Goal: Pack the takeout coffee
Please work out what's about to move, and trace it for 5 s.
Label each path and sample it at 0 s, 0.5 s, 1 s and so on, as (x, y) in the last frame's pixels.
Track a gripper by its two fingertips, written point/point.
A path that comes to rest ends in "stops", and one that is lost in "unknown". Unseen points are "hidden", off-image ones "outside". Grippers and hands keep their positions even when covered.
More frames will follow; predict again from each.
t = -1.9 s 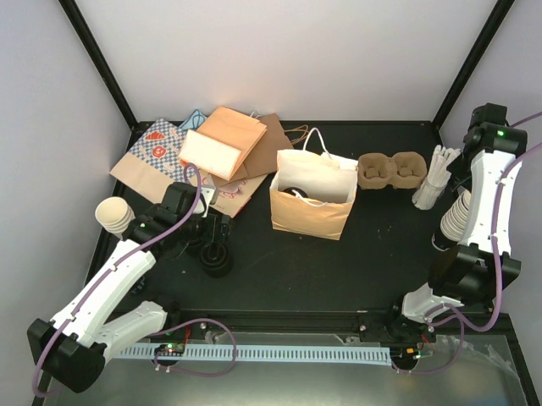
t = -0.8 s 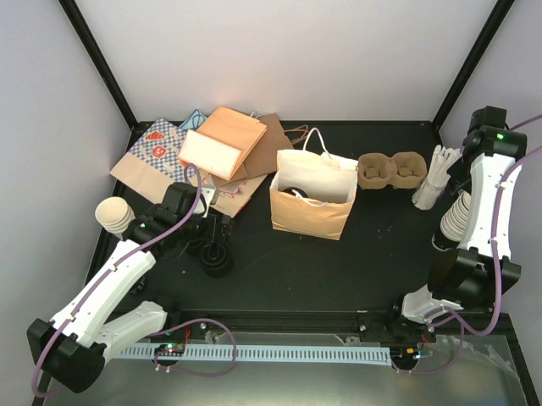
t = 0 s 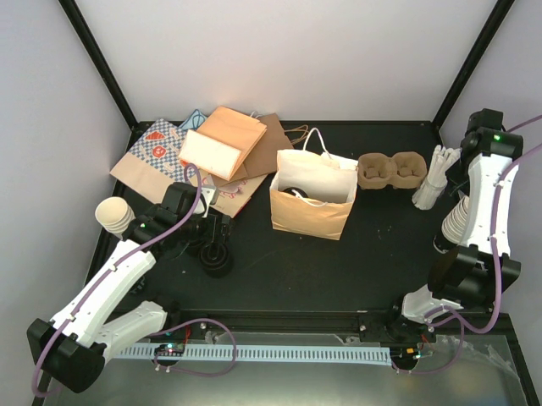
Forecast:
black paper cup: (466, 212) (467, 214) (469, 215) (465, 212) (405, 240) (384, 259) (361, 268) hidden hidden hidden hidden
robot's right gripper: (471, 191)/(472, 192) (482, 184)/(482, 185) (510, 162)/(511, 163) (471, 175)/(471, 175) (408, 223)/(409, 224) (377, 242)/(378, 243) (361, 257)/(362, 257) (326, 253)/(327, 253) (311, 253)/(312, 253) (301, 260)/(301, 260) (293, 261)/(299, 258)

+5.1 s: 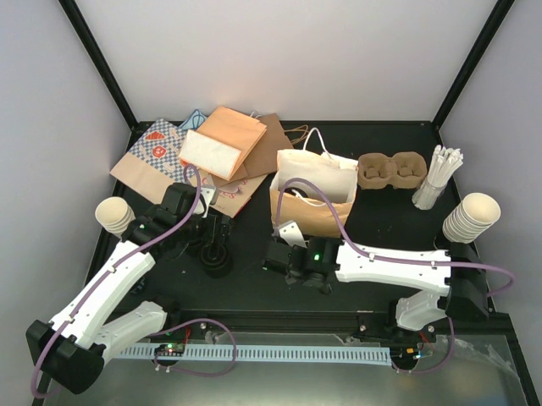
black plastic lid: (215, 255) (215, 255) (215, 255) (215, 255) (215, 255) (215, 255) (215, 255) (215, 255) (213, 255) (212, 255) (231, 249)
robot's left gripper: (205, 219)/(234, 225) (198, 216)/(228, 222) (194, 230)/(225, 230) (200, 244)/(232, 244) (197, 250)/(230, 248) (196, 252)/(228, 250) (196, 252)/(226, 250) (199, 254)/(226, 253) (198, 253)/(223, 253) (197, 250)/(222, 248) (218, 247)/(242, 248)
robot's right gripper: (289, 259)/(300, 253) (278, 239)/(310, 226) (288, 237)/(321, 219) (286, 245)/(317, 223) (282, 251)/(312, 229) (282, 252)/(311, 230) (282, 253)/(312, 230) (283, 253)/(313, 230) (284, 253)/(313, 231) (280, 258)/(308, 235) (291, 251)/(321, 233)

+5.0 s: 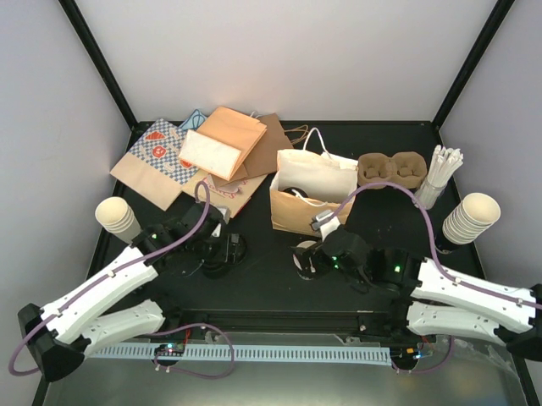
black plastic lid: (232, 249) (274, 251) (298, 256) (308, 258) (309, 258) (311, 258) hidden hidden hidden hidden hidden
robot's left gripper: (221, 247)/(244, 248) (264, 244)/(284, 254) (285, 248)/(305, 262) (300, 244)/(319, 262) (296, 245)/(315, 263) (299, 244)/(318, 263) stops
robot's right gripper: (293, 250)/(323, 233) (316, 247)/(347, 241) (325, 243)/(357, 242) (333, 241)/(366, 243) (339, 240)/(372, 243) (339, 240)/(372, 243) (335, 242)/(368, 244) (340, 244)/(363, 251) (331, 252)/(343, 254) (326, 255)/(336, 257) (325, 254)/(335, 256)

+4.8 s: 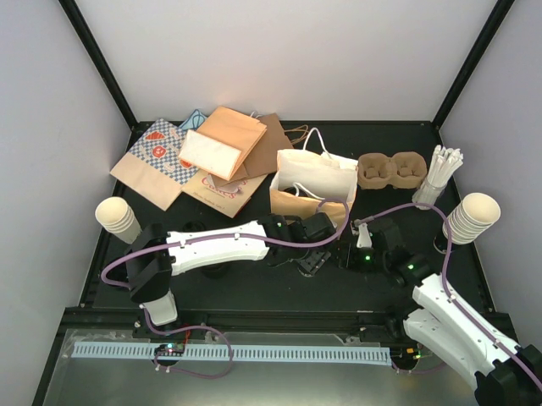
robot's left gripper: (302, 244)/(322, 261) (299, 245)/(319, 262) (297, 247)/(316, 264) (298, 247)/(316, 265) (298, 247)/(316, 266) (299, 247)/(317, 266) (301, 248)/(317, 268) stops
robot's right gripper: (325, 254)/(335, 256) (322, 256)/(331, 258) (321, 255)/(330, 257) (322, 248)/(331, 249) (321, 254)/(329, 255) (322, 253)/(330, 255) (326, 245)/(333, 246) (335, 238)/(343, 240) (331, 248)/(339, 249) (326, 255)/(331, 256) (323, 253)/(327, 254)

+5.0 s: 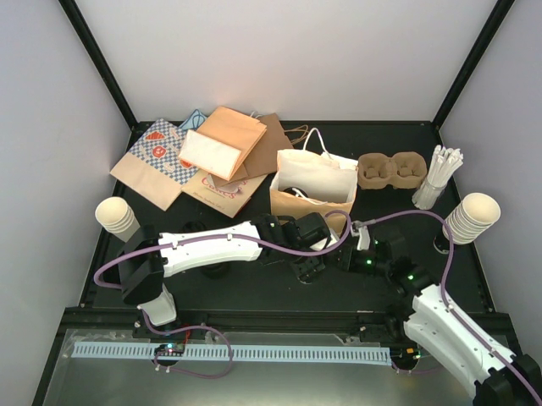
robot's right gripper: (323, 253)/(327, 254) (320, 250)/(324, 251) (320, 251)/(323, 251) (325, 251)/(328, 252) (327, 244)/(331, 245) (325, 246)/(328, 247) (322, 249)/(325, 250) (317, 247)/(319, 248) (315, 247)/(318, 247) (315, 247)/(318, 247) (327, 250)/(331, 250)

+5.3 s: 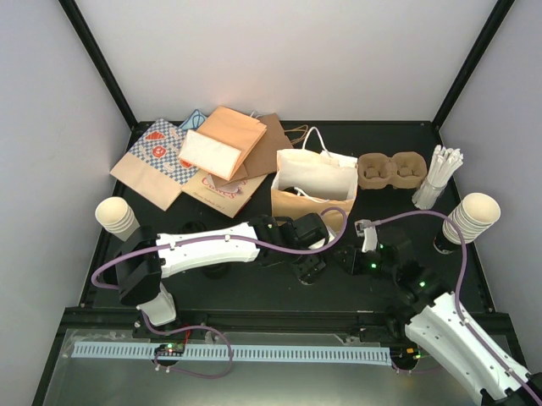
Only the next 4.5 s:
robot's left gripper: (303, 251)/(318, 271) (303, 250)/(319, 271) (303, 251)/(318, 271) (302, 250)/(318, 270) (302, 251)/(318, 271) (299, 250)/(319, 276) (293, 245)/(315, 271) (264, 235)/(285, 247) (270, 254)/(285, 260) (280, 258)/(292, 261)
robot's right gripper: (330, 252)/(334, 252) (327, 261)/(331, 261) (324, 262)/(328, 262) (324, 260)/(328, 261) (328, 252)/(334, 251) (329, 252)/(336, 252) (323, 251)/(342, 249) (311, 252)/(336, 244) (298, 272)/(324, 257) (296, 269)/(323, 255)

